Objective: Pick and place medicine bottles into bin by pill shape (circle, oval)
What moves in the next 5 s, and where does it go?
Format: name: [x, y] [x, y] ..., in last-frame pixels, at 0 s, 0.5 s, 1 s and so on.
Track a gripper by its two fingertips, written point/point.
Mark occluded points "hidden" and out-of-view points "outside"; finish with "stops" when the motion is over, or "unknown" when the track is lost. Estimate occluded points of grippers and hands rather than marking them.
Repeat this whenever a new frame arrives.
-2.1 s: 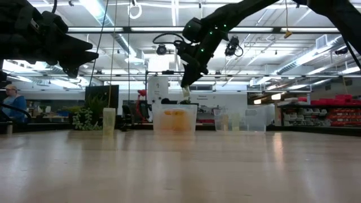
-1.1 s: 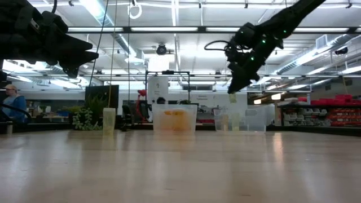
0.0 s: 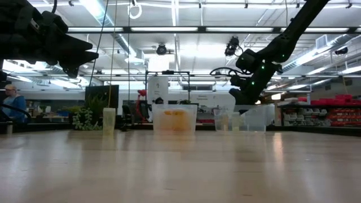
pale yellow medicine bottle: [241, 118] [237, 117] [235, 116] [234, 117] [233, 120] stops
right gripper: [237, 116]/[243, 117] [233, 113]/[240, 114] [229, 113]/[237, 114] [229, 113]/[236, 114] [229, 118]/[236, 118] [228, 120]/[236, 120] [227, 121]/[237, 121] [228, 116]/[239, 116] [225, 99]/[234, 99] [213, 80]/[221, 83] [201, 66]/[209, 71]

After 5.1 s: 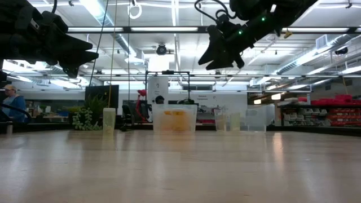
pale yellow medicine bottle: [109, 121] [109, 121] [109, 121] [109, 121] [109, 121] [109, 121] [109, 121] [109, 120] [111, 116] [120, 101] [133, 87]
right gripper: [199, 63]/[207, 69] [170, 62]/[178, 67] [112, 60]/[121, 64] [95, 85]/[104, 88] [96, 97]/[106, 98] [97, 109]/[108, 109] [98, 121]/[110, 120] [101, 119]/[110, 119] [104, 114]/[111, 114] [114, 99]/[121, 99] [127, 84]/[134, 85]

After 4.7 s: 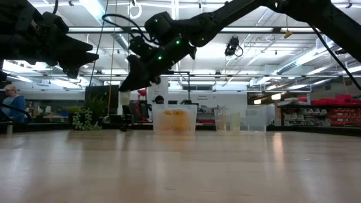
pale yellow medicine bottle: [125, 93] [138, 82] [154, 76] [169, 71] [190, 74] [221, 91] [228, 103] [229, 113] [229, 119] stops
right gripper: [120, 90]/[126, 91] [133, 80]/[139, 81] [148, 75]/[155, 75] [164, 69]/[171, 70] [186, 73]/[192, 74] [216, 90]/[222, 90] [223, 101]/[229, 101] [224, 110]/[230, 111] [225, 116]/[231, 117] [226, 117]/[232, 119] [227, 118]/[233, 119]

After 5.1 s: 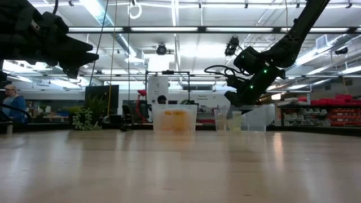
right gripper: [227, 118]/[233, 119] [226, 118]/[235, 119] [224, 108]/[234, 109] [226, 76]/[234, 78] [235, 45]/[240, 49] [251, 28]/[252, 35] [261, 33]/[261, 41] [270, 37]/[268, 46] [279, 40]/[273, 50] [273, 52]/[271, 58] [274, 53]/[271, 59]

